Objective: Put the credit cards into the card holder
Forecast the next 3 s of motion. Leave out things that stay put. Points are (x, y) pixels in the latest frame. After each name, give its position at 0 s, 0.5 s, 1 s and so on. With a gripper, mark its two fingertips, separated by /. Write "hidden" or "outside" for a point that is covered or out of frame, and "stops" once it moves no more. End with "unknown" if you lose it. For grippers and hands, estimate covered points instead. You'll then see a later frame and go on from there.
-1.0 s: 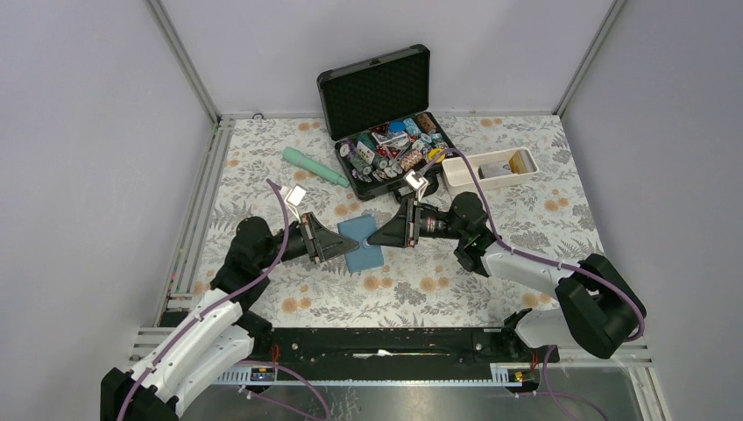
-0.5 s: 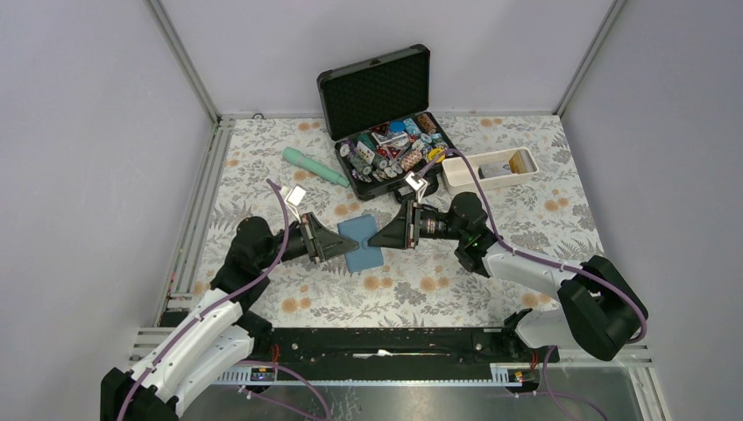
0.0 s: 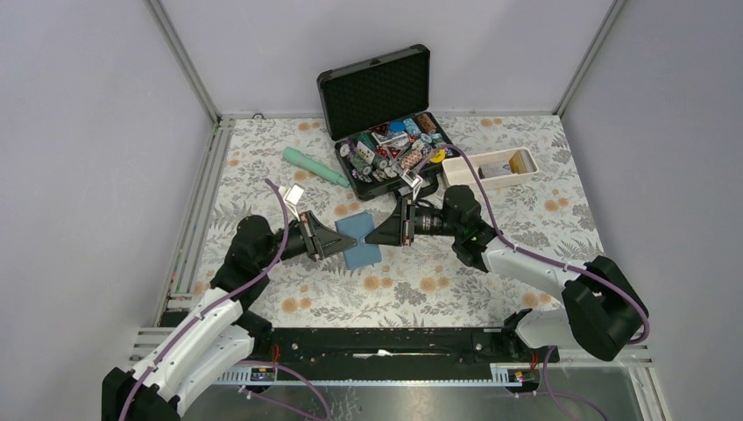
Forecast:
blue card holder: (358, 240) (356, 240) (397, 226) (419, 231) (426, 235) stops
robot's left gripper: (356, 240)/(357, 240) (353, 240)/(358, 240) (340, 240)/(358, 238) (322, 237)/(343, 231) (307, 235)/(330, 226) (260, 214)/(292, 202) (233, 222)/(270, 211)
robot's right gripper: (365, 239)/(366, 238) (364, 237)/(366, 236) (403, 223)/(406, 224) (426, 231)/(430, 233) (430, 230)/(450, 235) (457, 200)/(485, 204) (475, 205)/(506, 208)

